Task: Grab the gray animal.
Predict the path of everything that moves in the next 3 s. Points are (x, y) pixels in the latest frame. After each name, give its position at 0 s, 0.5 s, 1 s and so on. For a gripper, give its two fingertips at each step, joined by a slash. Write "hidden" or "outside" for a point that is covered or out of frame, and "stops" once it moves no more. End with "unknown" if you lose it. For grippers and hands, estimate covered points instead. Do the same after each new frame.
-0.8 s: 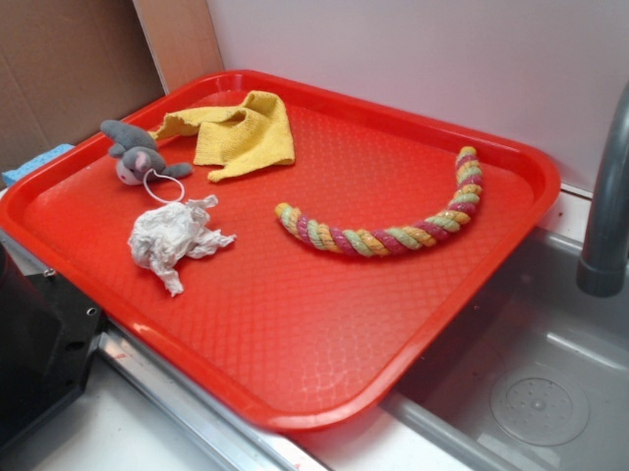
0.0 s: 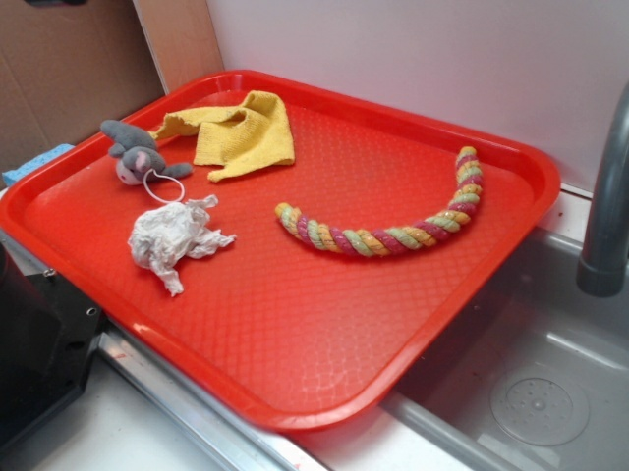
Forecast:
gray plush animal: (139, 155) (139, 155) (139, 155) (138, 155) (137, 157) (137, 137) (145, 94)
robot's right gripper: outside/(69, 4) (18, 59)/(106, 39) (58, 101)/(135, 79) (90, 140)/(157, 116) (110, 167)/(172, 146) (127, 159)/(168, 147) (156, 110)/(200, 104)

